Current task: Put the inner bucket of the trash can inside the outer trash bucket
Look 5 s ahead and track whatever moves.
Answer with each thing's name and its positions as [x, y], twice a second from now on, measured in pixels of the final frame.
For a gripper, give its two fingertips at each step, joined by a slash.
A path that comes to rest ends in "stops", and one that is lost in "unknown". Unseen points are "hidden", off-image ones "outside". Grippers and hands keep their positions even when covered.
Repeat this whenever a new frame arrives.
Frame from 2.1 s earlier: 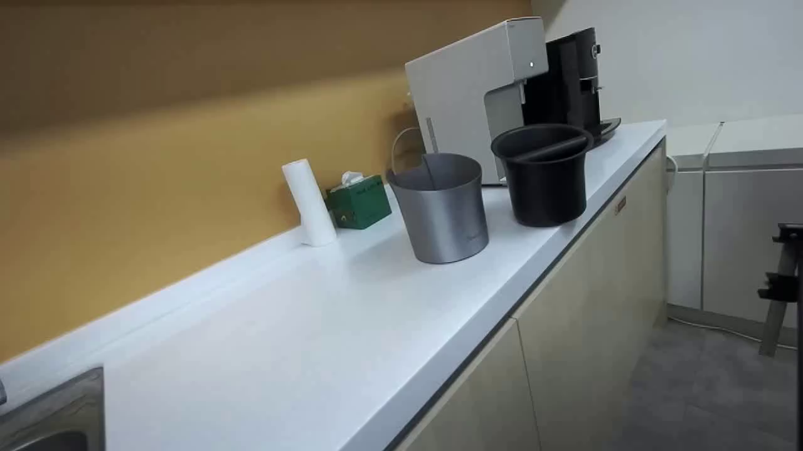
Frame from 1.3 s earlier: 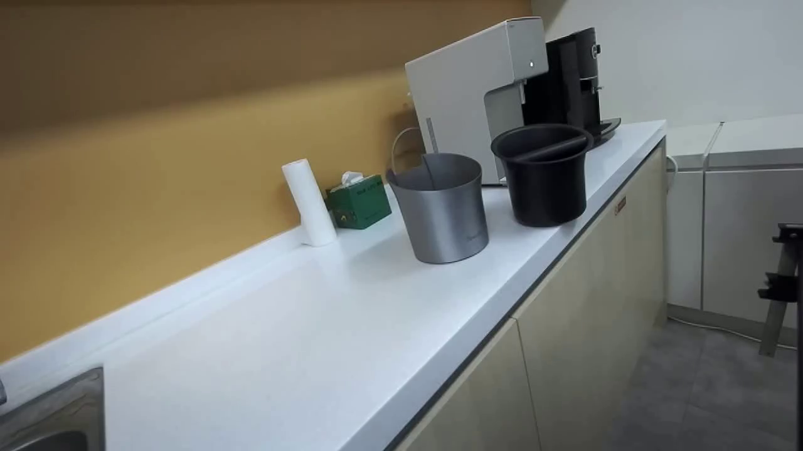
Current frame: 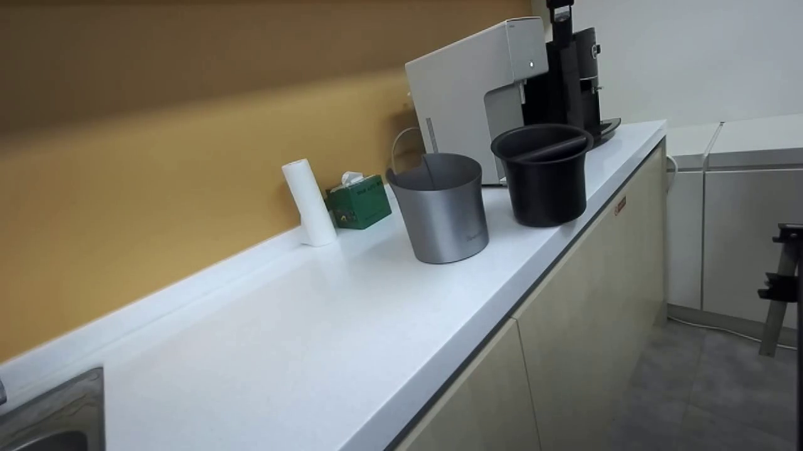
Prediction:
black inner bucket: [543, 174] [543, 174] [543, 174] [543, 174] [543, 174] [543, 174] [543, 174] [550, 174] [555, 173] [551, 163] [538, 139]
black robot gripper: [557, 50]/[567, 46] [530, 65]/[548, 65] [529, 91]/[559, 87] [532, 108]/[559, 105] [537, 127]/[564, 125] [540, 143]/[570, 144] [543, 152]/[573, 154] [546, 157]/[577, 160] [549, 158]/[573, 162] [547, 147]/[561, 151] [535, 120]/[546, 123]

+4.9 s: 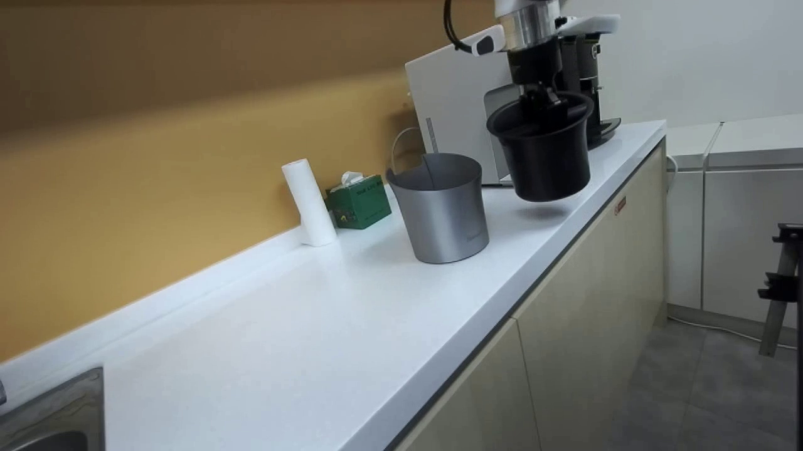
black inner bucket: [543, 145] [506, 100] [474, 90] [479, 108] [453, 128] [441, 130] [428, 132] [430, 140] [433, 148] [436, 158] [435, 175]
black robot gripper: [540, 128]/[551, 130] [503, 75]/[515, 77] [470, 61]/[482, 63] [478, 78]/[489, 79] [453, 101]/[464, 103] [441, 107]/[452, 108] [429, 112]/[441, 113] [430, 120]/[442, 122] [433, 129]/[445, 130] [436, 142]/[448, 143] [433, 157]/[444, 159]

